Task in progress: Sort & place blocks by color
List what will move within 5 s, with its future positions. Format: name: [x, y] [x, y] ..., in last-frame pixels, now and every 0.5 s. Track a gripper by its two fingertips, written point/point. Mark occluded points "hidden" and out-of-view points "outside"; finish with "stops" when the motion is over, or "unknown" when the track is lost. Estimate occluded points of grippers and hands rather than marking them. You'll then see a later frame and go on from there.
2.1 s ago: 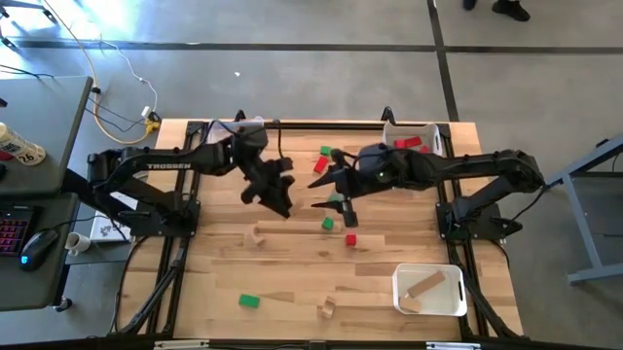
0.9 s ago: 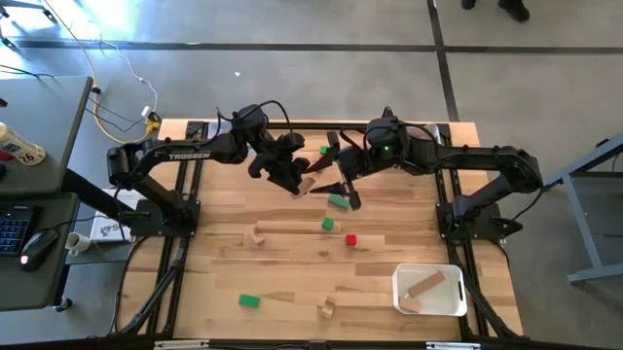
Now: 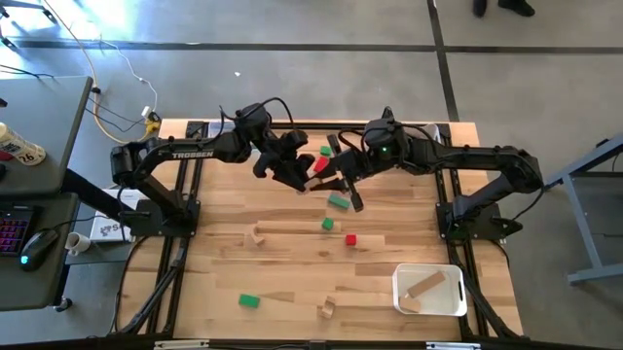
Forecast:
long plain wooden block: [308, 186] [313, 185] [323, 191] [334, 199] hidden hidden hidden hidden hidden [433, 299] [433, 299]
robot's left gripper: [312, 188]/[307, 188] [320, 183]/[316, 186] [322, 184]/[318, 188] [321, 186]/[318, 189] [315, 194]/[314, 198] [306, 202]/[307, 207] [289, 199]/[290, 206] [275, 201]/[277, 208] [257, 200]/[260, 208] [253, 188]/[257, 195] [248, 176]/[253, 183]
robot's right gripper: [310, 187]/[309, 185] [314, 188]/[314, 186] [320, 193]/[320, 191] [337, 214]/[337, 213] [372, 242]/[373, 240] [399, 262]/[400, 261] [417, 288]/[418, 286] [427, 292]/[432, 285] [405, 273]/[412, 265] [374, 232]/[381, 221] [349, 211]/[355, 198]

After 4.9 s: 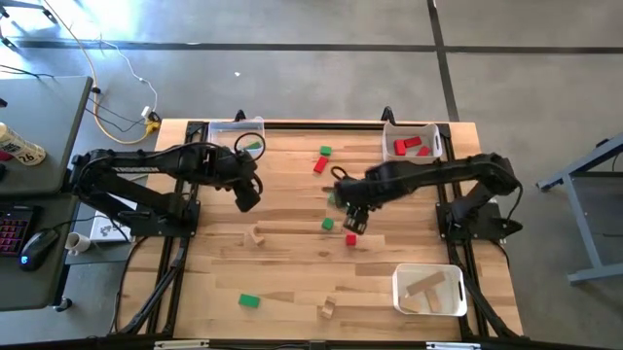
long green block: [338, 201] [338, 201] [338, 201] [338, 201] [338, 198] [331, 186] [312, 158] [303, 139] [298, 125] stops
robot's left gripper: [249, 178]/[253, 185] [246, 167]/[251, 173] [244, 155]/[251, 160] [246, 148]/[252, 153] [245, 142]/[251, 147] [250, 138]/[256, 141] [256, 137]/[265, 139] [270, 122]/[277, 122] [287, 122]/[293, 122] [295, 121]/[300, 121] [298, 121]/[298, 122]
robot's right gripper: [353, 212]/[359, 199] [339, 200]/[345, 188] [337, 206]/[341, 194] [340, 207]/[344, 196] [341, 203]/[343, 198] [336, 193]/[337, 190] [316, 164]/[317, 160] [305, 144]/[306, 139] [300, 131]/[301, 126] [300, 128]/[301, 123] [302, 127]/[304, 121]

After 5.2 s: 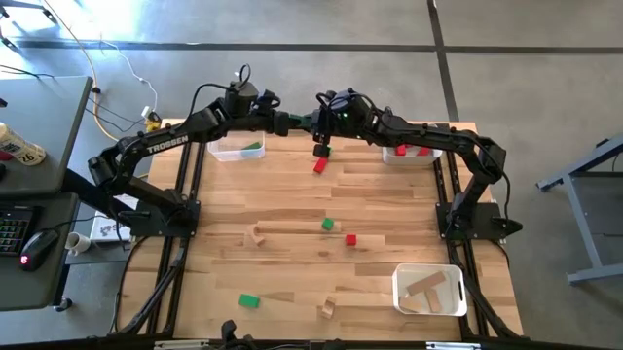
long green block: [300, 121] [290, 115] hidden hidden hidden hidden hidden hidden [250, 148] stops
robot's left gripper: [297, 121]/[298, 121] [293, 118]/[294, 118] [258, 120]/[259, 120] [241, 129]/[242, 129] [241, 137]/[243, 137] [240, 137]/[248, 139] [243, 119]/[251, 122] [244, 114]/[252, 116] [249, 124]/[257, 127] [257, 126]/[264, 130] [263, 116]/[271, 122]
robot's right gripper: [302, 129]/[304, 119] [309, 126]/[313, 116] [314, 128]/[318, 119] [311, 132]/[315, 123] [310, 136]/[313, 127] [311, 139]/[314, 128] [308, 140]/[309, 128] [309, 139]/[310, 127] [314, 151]/[317, 141] [323, 162]/[329, 155] [328, 152]/[338, 147]

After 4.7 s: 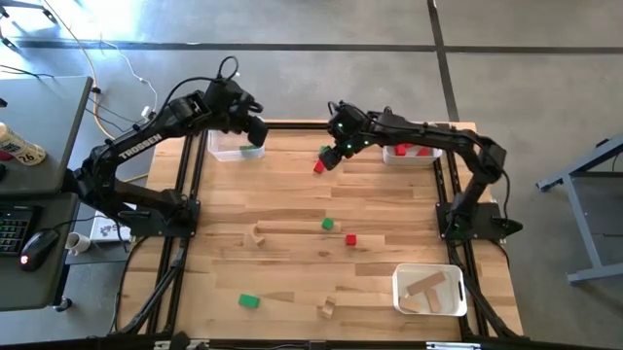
robot's left gripper: [260, 122]/[267, 126] [267, 105]/[277, 113] [292, 118]/[300, 126] [309, 138]/[317, 146] [311, 154]/[320, 161] [315, 159]/[323, 165] [316, 158]/[325, 165] [316, 160]/[324, 167] [316, 164]/[324, 170] [314, 165]/[322, 170] [308, 163]/[317, 169]
robot's right gripper: [323, 160]/[330, 154] [332, 149]/[342, 145] [347, 132]/[359, 130] [363, 134]/[375, 131] [364, 133]/[376, 130] [364, 133]/[376, 130] [363, 134]/[375, 131] [362, 136]/[374, 133] [361, 138]/[373, 135] stops

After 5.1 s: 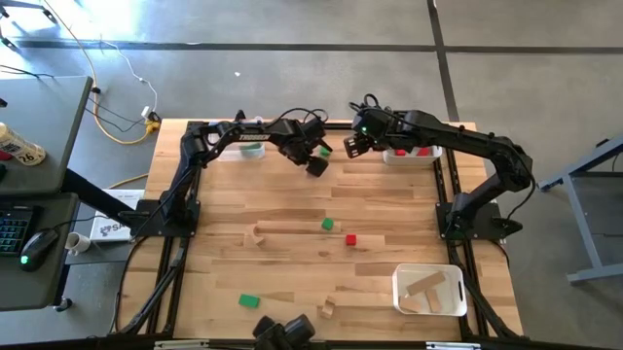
robot's left gripper: [304, 165]/[312, 171] [302, 160]/[310, 166] [304, 163]/[313, 169] [303, 166]/[312, 173] [302, 171]/[305, 174] [303, 180]/[305, 182] [303, 172]/[304, 175] [303, 170]/[304, 173] [306, 181]/[306, 182] [314, 178]/[312, 177] [315, 178]/[313, 178]
robot's right gripper: [358, 141]/[370, 137] [358, 141]/[370, 137] [358, 141]/[369, 137] [358, 142]/[369, 137] [358, 142]/[369, 137] [353, 151]/[364, 145] [338, 167]/[344, 157] [328, 177]/[327, 163] [318, 180]/[313, 165] [314, 182]/[310, 171] [313, 181]/[312, 178]

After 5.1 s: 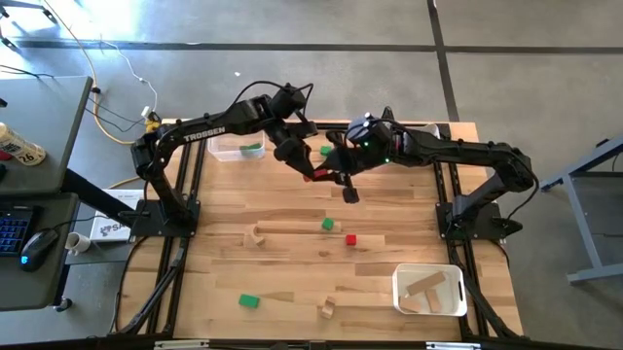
long red block: [315, 175] [325, 181] [332, 187] hidden hidden hidden [413, 143] [413, 142] hidden hidden [413, 142]
robot's left gripper: [316, 177]/[314, 177] [321, 173]/[320, 175] [317, 171]/[317, 176] [296, 155]/[298, 164] [285, 151]/[288, 161] [273, 146]/[278, 155] [270, 143]/[276, 152] [264, 143]/[270, 152] [256, 137]/[262, 147] stops
robot's right gripper: [313, 181]/[312, 179] [319, 189]/[319, 186] [335, 186]/[336, 184] [366, 179]/[368, 177] [390, 162]/[392, 161] [402, 143]/[404, 142] [404, 140]/[409, 137] [388, 145]/[400, 141] [349, 162]/[359, 158] [330, 196]/[337, 187] [329, 210]/[336, 199]

